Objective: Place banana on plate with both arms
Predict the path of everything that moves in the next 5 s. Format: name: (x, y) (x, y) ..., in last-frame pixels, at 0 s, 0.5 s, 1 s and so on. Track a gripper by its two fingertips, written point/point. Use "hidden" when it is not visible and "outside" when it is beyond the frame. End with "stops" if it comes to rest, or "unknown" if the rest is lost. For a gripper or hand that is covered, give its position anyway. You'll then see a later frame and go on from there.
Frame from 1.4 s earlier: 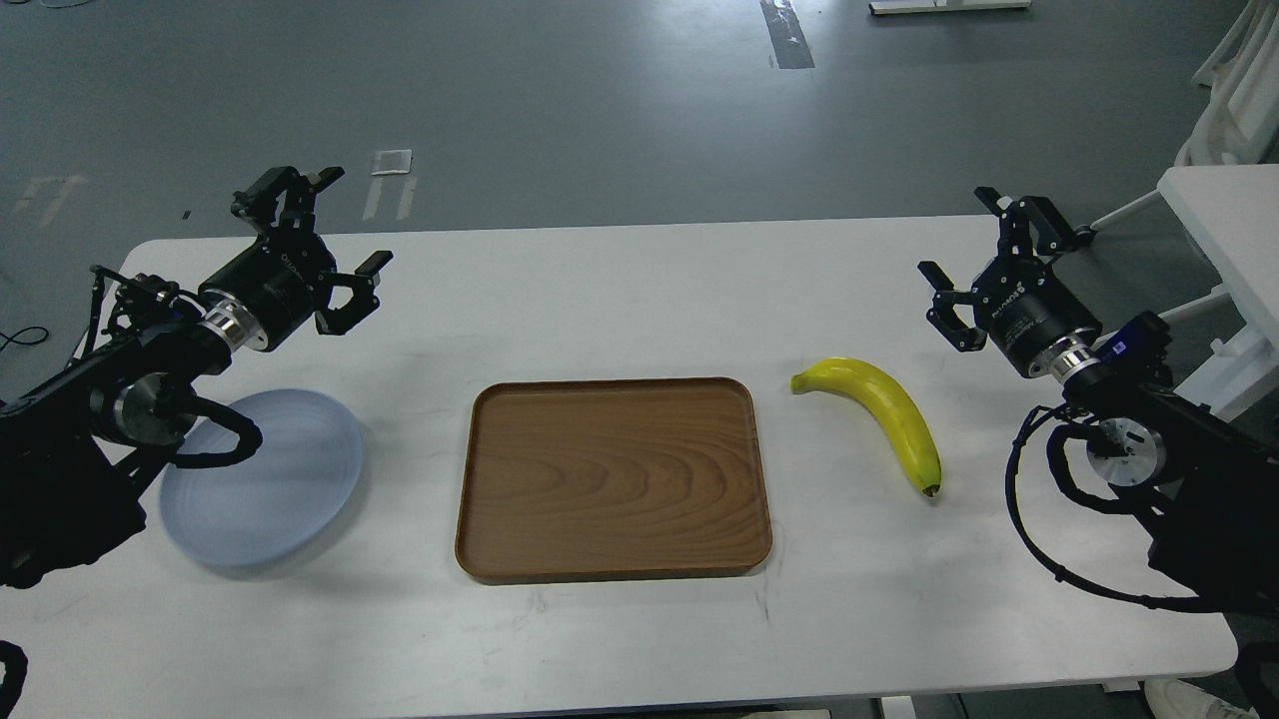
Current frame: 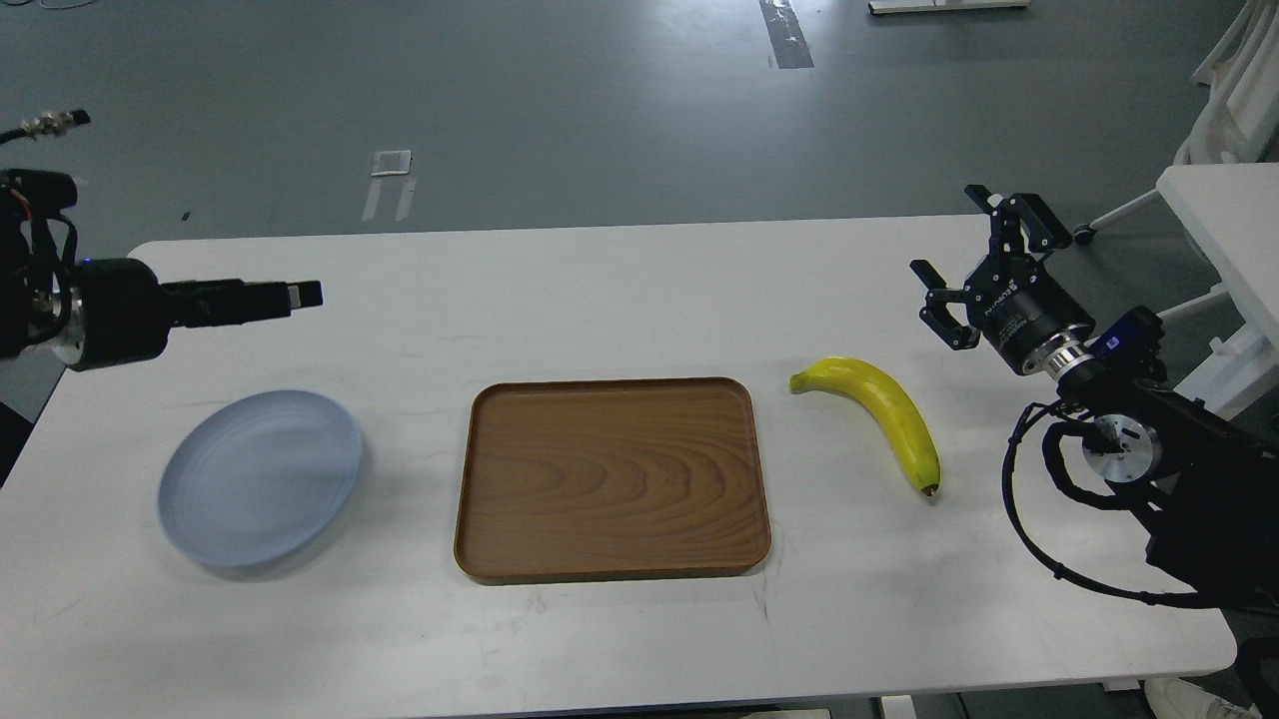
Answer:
light blue plate: (262, 477) (262, 477) (262, 477) (262, 477) (273, 446) (366, 373) (473, 406) (580, 438) (605, 464) stops
robot's left gripper: (307, 297)/(248, 299) (216, 436)/(146, 431) (196, 464)/(132, 462) (186, 469)/(172, 470) (175, 454)/(175, 454) (270, 339)/(270, 339) (481, 360)/(481, 360) (532, 384)/(532, 384) (540, 407)/(538, 405) (576, 387)/(517, 374) (422, 113)/(441, 191)

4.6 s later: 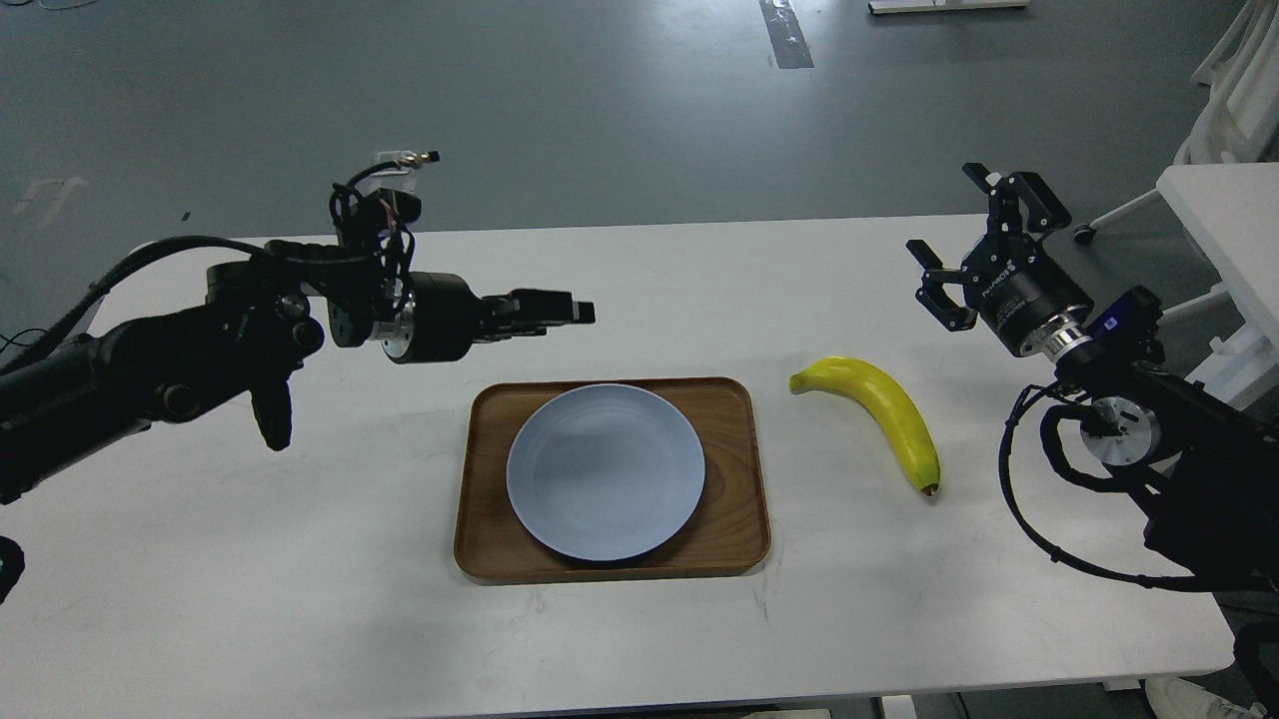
yellow banana: (881, 411) (881, 411) (881, 411) (881, 411) (881, 411) (882, 412) (881, 404) (817, 323) (675, 412) (624, 435) (613, 448)
robot's left gripper: (588, 308)/(533, 324) (351, 118)/(390, 196) (323, 150)/(374, 225) (322, 146)/(374, 221) (324, 143)/(375, 219) (322, 142)/(374, 218) (313, 139)/(366, 216) (314, 136)/(367, 213) (310, 132)/(364, 209) (305, 129)/(359, 206) (300, 128)/(354, 205)
robot's right gripper: (974, 168)/(918, 238) (968, 175)/(914, 245) (923, 118)/(898, 199) (825, 282)/(881, 287) (858, 388)/(917, 364) (868, 413)/(909, 394) (902, 413)/(911, 409) (822, 330)/(832, 326) (666, 436)/(677, 430) (633, 450)/(648, 442) (616, 452)/(656, 432)

